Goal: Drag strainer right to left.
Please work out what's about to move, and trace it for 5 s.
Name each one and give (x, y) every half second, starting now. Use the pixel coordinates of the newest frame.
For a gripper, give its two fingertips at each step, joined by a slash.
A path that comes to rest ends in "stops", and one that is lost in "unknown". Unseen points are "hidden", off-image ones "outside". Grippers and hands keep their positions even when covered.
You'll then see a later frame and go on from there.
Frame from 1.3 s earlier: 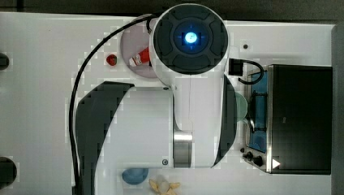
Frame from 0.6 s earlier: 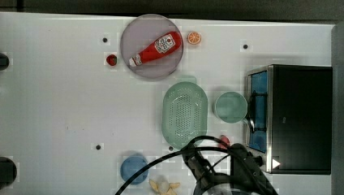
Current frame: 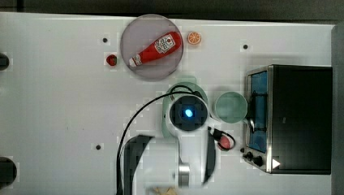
green oval strainer: (185, 115) (183, 116) (178, 118) (172, 118) (165, 117) (141, 116) (118, 114) (101, 113) (87, 114) (71, 116) (70, 117)
gripper: (189, 143)/(177, 118) (182, 140)/(175, 117) (174, 123)/(172, 101) (163, 133)/(160, 111) (149, 129)/(148, 108) (125, 128)/(125, 106) (103, 126)/(103, 105) (87, 127)/(86, 105) (70, 127)/(69, 105) (66, 127)/(68, 106) (67, 130)/(66, 109)

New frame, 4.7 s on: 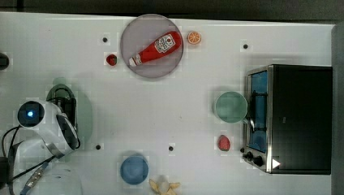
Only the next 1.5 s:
green oval strainer: (62, 116) (76, 117) (84, 118) (84, 118)
gripper: (64, 130)/(66, 109) (73, 134)/(70, 111) (115, 96)/(100, 66) (276, 112)/(263, 74)

